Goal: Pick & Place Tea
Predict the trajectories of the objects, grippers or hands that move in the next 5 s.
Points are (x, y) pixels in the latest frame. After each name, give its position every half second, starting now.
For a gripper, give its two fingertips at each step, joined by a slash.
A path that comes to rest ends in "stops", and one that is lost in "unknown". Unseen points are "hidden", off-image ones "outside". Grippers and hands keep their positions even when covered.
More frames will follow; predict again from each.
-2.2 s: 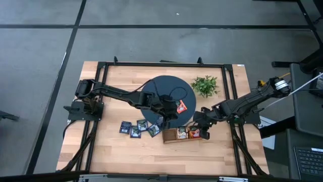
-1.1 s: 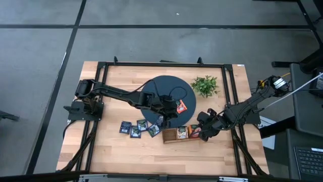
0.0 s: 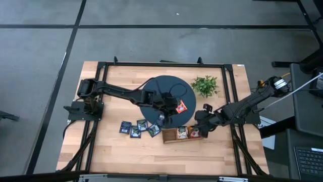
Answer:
robot's left gripper: (177, 113)/(177, 114) (178, 105)/(178, 105) (175, 105)/(175, 105) (175, 105)/(175, 105) (176, 105)/(176, 105) (176, 105)/(176, 105) (174, 106)/(174, 106) (175, 104)/(175, 104) (177, 108)/(177, 109) (176, 100)/(176, 101) (175, 103)/(175, 105)
robot's right gripper: (196, 125)/(197, 119) (191, 113)/(194, 108) (188, 112)/(190, 108) (188, 109)/(191, 106) (185, 111)/(187, 108) (184, 109)/(185, 108) (185, 108)/(185, 108) (187, 107)/(187, 107) (189, 108)/(189, 108) (188, 108)/(188, 108) (185, 110)/(185, 110)

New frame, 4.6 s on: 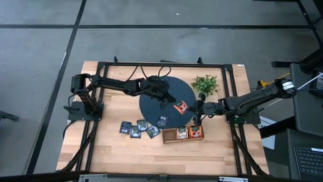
orange tea packet: (181, 107) (179, 108) (178, 108) (178, 109) (178, 112) (175, 112) (176, 112) (176, 112) (177, 112) (178, 112) (181, 116)
robot's left gripper: (175, 100)/(176, 101) (175, 104)/(175, 106) (175, 106)/(176, 106) (175, 109)/(175, 109) (175, 113)/(175, 113) (173, 111)/(173, 111) (173, 111)/(173, 111) (173, 112)/(173, 112) (174, 110)/(174, 110) (174, 111)/(174, 111) (171, 112)/(172, 113)
robot's right gripper: (187, 109)/(187, 109) (184, 109)/(184, 109) (183, 108)/(183, 108) (183, 111)/(183, 109) (180, 111)/(181, 106) (177, 112)/(177, 109) (177, 110)/(177, 108) (177, 110)/(178, 105) (177, 110)/(178, 105) (177, 108)/(177, 108) (182, 114)/(182, 114)

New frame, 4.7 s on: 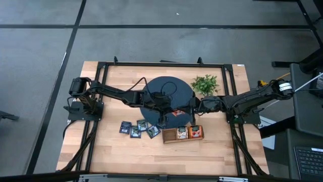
orange tea packet: (178, 112) (184, 118) (189, 124) (194, 129) stops
robot's right gripper: (177, 109)/(177, 109) (188, 120)/(188, 120) (194, 125)/(194, 125) (195, 123)/(195, 123) (195, 125)/(195, 123) (194, 126)/(193, 122) (192, 126)/(191, 122) (191, 126)/(190, 124) (191, 125)/(191, 125) (194, 121)/(194, 120) (196, 122)/(196, 122)

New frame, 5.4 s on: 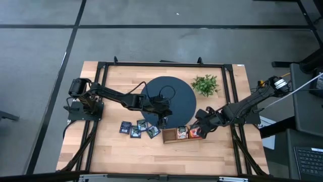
robot's left gripper: (172, 112)/(172, 114) (172, 113)/(172, 114) (171, 115)/(171, 117) (161, 130)/(161, 131) (158, 127)/(158, 127) (164, 131)/(164, 131) (168, 132)/(168, 132) (165, 122)/(165, 122) (166, 105)/(166, 105) (165, 108)/(165, 108) (165, 109)/(165, 109)
robot's right gripper: (197, 125)/(197, 124) (197, 126)/(198, 125) (198, 129)/(199, 126) (192, 128)/(192, 124) (189, 123)/(189, 119) (187, 122)/(188, 118) (187, 123)/(188, 119) (188, 122)/(188, 118) (184, 114)/(186, 111) (184, 113)/(186, 110) (184, 117)/(186, 113)

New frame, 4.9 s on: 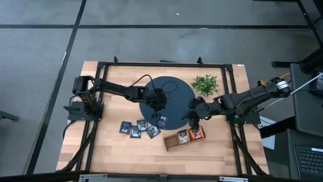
blue tea packet: (153, 131) (153, 131) (153, 131) (153, 131) (155, 131) (158, 126) (161, 121) (166, 122) (166, 121) (166, 120) (170, 116)
robot's left gripper: (165, 108)/(165, 108) (163, 120)/(163, 120) (154, 132)/(154, 132) (148, 130)/(148, 131) (149, 131)/(149, 131) (153, 125)/(153, 125) (158, 120)/(158, 120) (160, 123)/(160, 123) (161, 123)/(161, 123) (159, 122)/(160, 122) (157, 114)/(158, 114)
robot's right gripper: (184, 117)/(186, 114) (179, 116)/(180, 113) (171, 124)/(170, 121) (167, 126)/(167, 123) (166, 123)/(166, 120) (166, 118)/(167, 116) (167, 118)/(168, 115) (168, 120)/(169, 116) (169, 120)/(169, 119) (168, 119)/(168, 118) (171, 113)/(171, 113)

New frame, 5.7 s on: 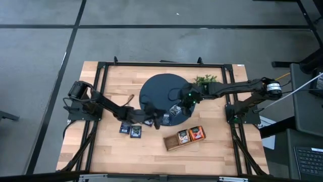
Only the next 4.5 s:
blue tea packet: (175, 110) (166, 102) (165, 100) (164, 98) (163, 99) (164, 103) (166, 111) (169, 126) (171, 132) (171, 132)
robot's left gripper: (167, 111)/(167, 111) (160, 102)/(161, 104) (160, 98)/(161, 102) (159, 98)/(161, 101) (160, 100)/(161, 102) (161, 102)/(161, 102) (167, 113)/(167, 113) (169, 132)/(169, 132) stops
robot's right gripper: (178, 106)/(178, 106) (170, 99)/(170, 99) (170, 96)/(170, 96) (169, 95)/(169, 95) (167, 95)/(167, 95) (167, 97)/(167, 97) (177, 110)/(177, 107) (189, 116)/(189, 113) stops

